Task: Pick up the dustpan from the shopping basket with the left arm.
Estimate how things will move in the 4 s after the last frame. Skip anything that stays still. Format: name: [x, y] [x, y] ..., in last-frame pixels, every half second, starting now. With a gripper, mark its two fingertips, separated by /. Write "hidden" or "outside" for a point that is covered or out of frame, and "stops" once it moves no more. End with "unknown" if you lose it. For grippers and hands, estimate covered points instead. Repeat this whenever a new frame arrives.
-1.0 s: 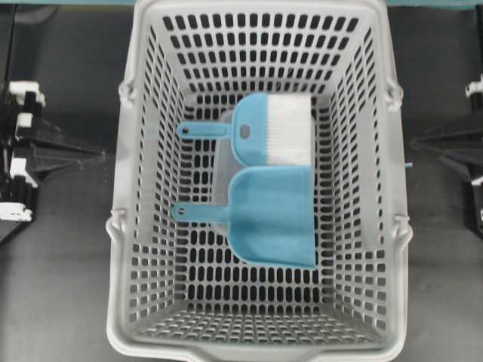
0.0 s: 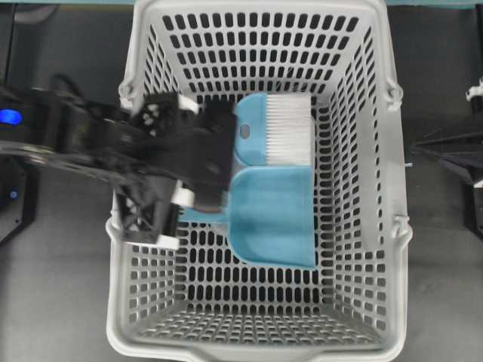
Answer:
blue dustpan: [258, 216] [258, 216] [258, 216] [255, 212] [253, 184] [255, 167] [255, 169] [253, 175] [252, 179]
robot's left gripper: [225, 190]/[224, 196] [227, 182]/[217, 239] [223, 190]/[220, 241] [223, 203]/[222, 224] [218, 154]/[217, 181] [223, 148]/[222, 175] [228, 152]/[227, 178] [229, 153]/[228, 179] [231, 158]/[229, 185]

